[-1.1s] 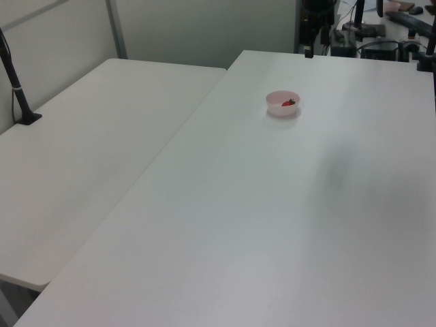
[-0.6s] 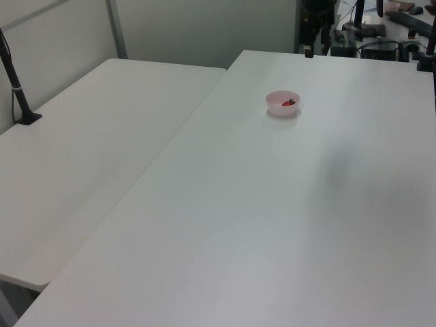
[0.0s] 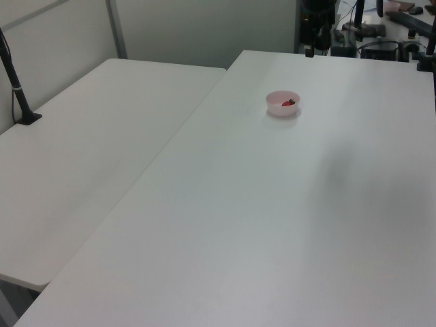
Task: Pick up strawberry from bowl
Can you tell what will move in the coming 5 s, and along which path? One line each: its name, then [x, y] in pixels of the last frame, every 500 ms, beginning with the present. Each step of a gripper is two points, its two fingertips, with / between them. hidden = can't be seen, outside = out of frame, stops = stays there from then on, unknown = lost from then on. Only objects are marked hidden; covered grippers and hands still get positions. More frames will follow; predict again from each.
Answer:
gripper: [325, 44]/[310, 57] [325, 44]/[310, 57] [324, 45]/[310, 58] [310, 56]/[297, 69] [298, 65]/[285, 76] [295, 73]/[279, 80] [296, 82]/[282, 89] [294, 96]/[282, 102] [294, 98]/[282, 104] [292, 103]/[281, 109] [288, 102]/[281, 106]

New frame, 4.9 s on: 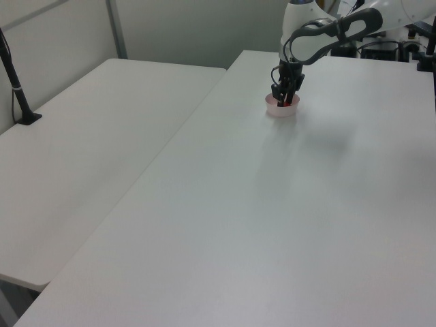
red strawberry: [285, 105] [285, 105] [285, 105] [286, 105] [287, 105] [290, 101] [305, 88] [320, 85] [322, 92] stops
gripper: [289, 103]/[281, 107] [288, 103]/[280, 106] [292, 102]/[277, 106] [295, 104]/[276, 106] [294, 108]/[279, 109] [293, 105]/[281, 106] [308, 83]/[297, 86] [322, 79]/[316, 84] [324, 86]/[317, 94] [324, 58]/[313, 69] [310, 52]/[296, 65]

